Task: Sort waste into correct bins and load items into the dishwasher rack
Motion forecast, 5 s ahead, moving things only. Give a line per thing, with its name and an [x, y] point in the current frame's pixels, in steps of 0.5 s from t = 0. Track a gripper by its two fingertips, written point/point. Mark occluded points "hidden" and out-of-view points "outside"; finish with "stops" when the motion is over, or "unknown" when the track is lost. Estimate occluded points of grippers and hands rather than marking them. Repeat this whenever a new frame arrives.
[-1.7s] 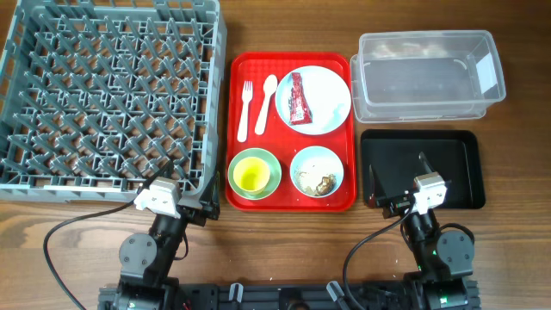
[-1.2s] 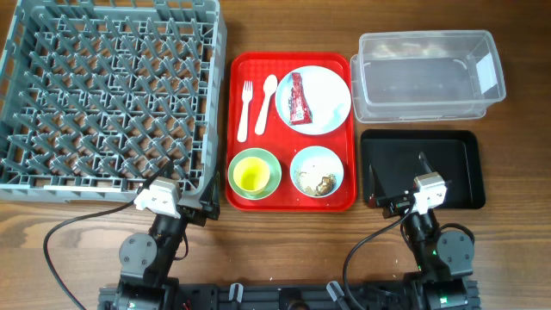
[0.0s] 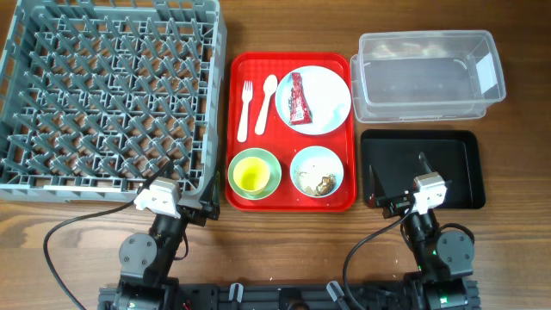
robot's left gripper: [171, 162]/[214, 171] [171, 162]/[214, 171] [171, 162]/[214, 171] [171, 162]/[214, 171] [171, 162]/[214, 171] [167, 153]/[210, 162] [166, 94]/[216, 94] [196, 90]/[240, 92] [227, 74]/[227, 74] [263, 105]/[264, 105] [261, 105]/[261, 105]

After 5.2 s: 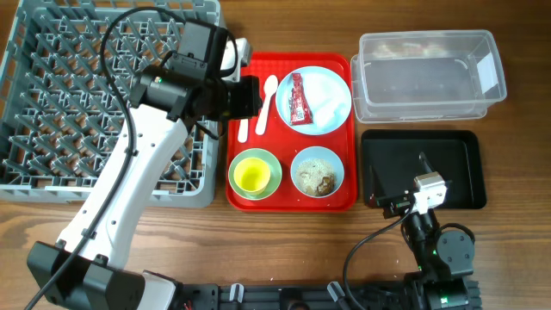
robot's left gripper: [259, 102]/[259, 102] [256, 97]/[256, 97] [251, 111]/[251, 111] [218, 94]/[219, 94] [204, 92]/[209, 91] [120, 103]/[150, 75] [120, 108]/[157, 74] stops
robot's right gripper: [372, 165]/[418, 153] [372, 165]/[418, 153] [372, 165]/[418, 153] [366, 167]/[411, 150] [353, 100]/[392, 80] [282, 152]/[300, 149] [291, 151]/[297, 151] [293, 162]/[299, 163] [288, 167]/[295, 168] [293, 170]/[293, 171] [294, 167]/[295, 167]

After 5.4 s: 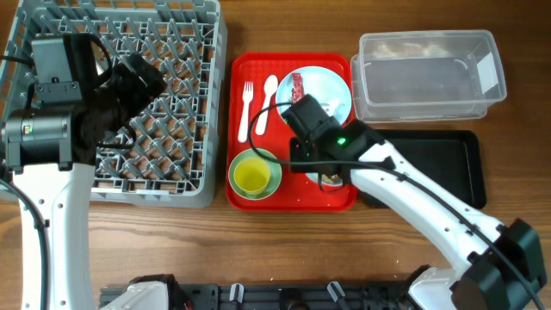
light blue bowl: [325, 160] [382, 142] [400, 144] [411, 152] [415, 161] [421, 156] [427, 152] [431, 148] [425, 147] [361, 146] [330, 166]
rice and food scraps: [326, 167] [384, 150] [406, 153] [421, 161] [424, 173] [427, 175] stops
robot's right gripper: [305, 156]/[305, 156] [363, 130]/[363, 130] [395, 122]/[396, 122] [399, 147]/[400, 147] [425, 143]/[426, 143] [424, 148]/[424, 148] [440, 151]/[440, 151] [446, 145]/[446, 145] [442, 144]/[442, 144] [350, 133]/[350, 133] [306, 168]/[306, 168]

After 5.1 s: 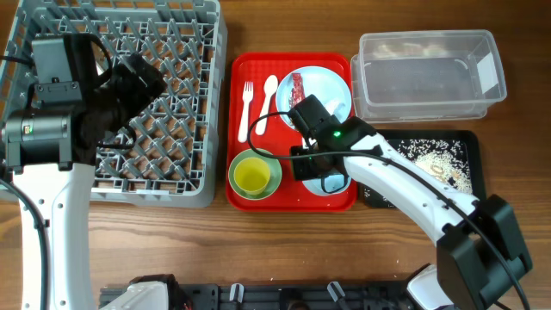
crumpled white napkin: [326, 114] [326, 114] [326, 114] hidden hidden hidden hidden [387, 97] hidden [387, 97] [387, 97]
robot's right gripper: [303, 169]/[303, 169] [295, 170]/[305, 169] [299, 96]/[314, 95] [315, 108]/[326, 108] [322, 115]/[323, 115] [363, 47]/[365, 47] [412, 70]/[421, 73] [375, 52]/[395, 55] [281, 95]/[305, 91] [286, 108]/[312, 104] [301, 110]/[301, 110]

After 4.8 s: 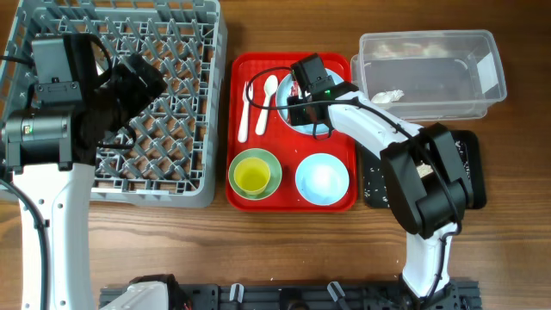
red wrapper: [300, 100] hidden hidden [391, 87] hidden hidden hidden hidden hidden hidden hidden
yellow cup: [251, 175] [251, 175] [251, 175] [251, 175] [251, 175] [251, 175] [251, 175] [251, 175] [252, 177] [249, 161] [197, 102]
robot's left gripper: [120, 109]/[157, 74] [120, 109]/[157, 74] [120, 109]/[157, 74] [120, 109]/[157, 74] [120, 107]/[157, 73] [222, 128]/[246, 120] [253, 169]/[272, 172] [261, 181]/[271, 182] [266, 180]/[266, 180] [266, 172]/[266, 172] [198, 95]/[198, 95]
robot's right gripper: [295, 111]/[306, 110] [342, 38]/[342, 38] [427, 60]/[428, 60] [373, 47]/[415, 57] [316, 83]/[355, 84] stops

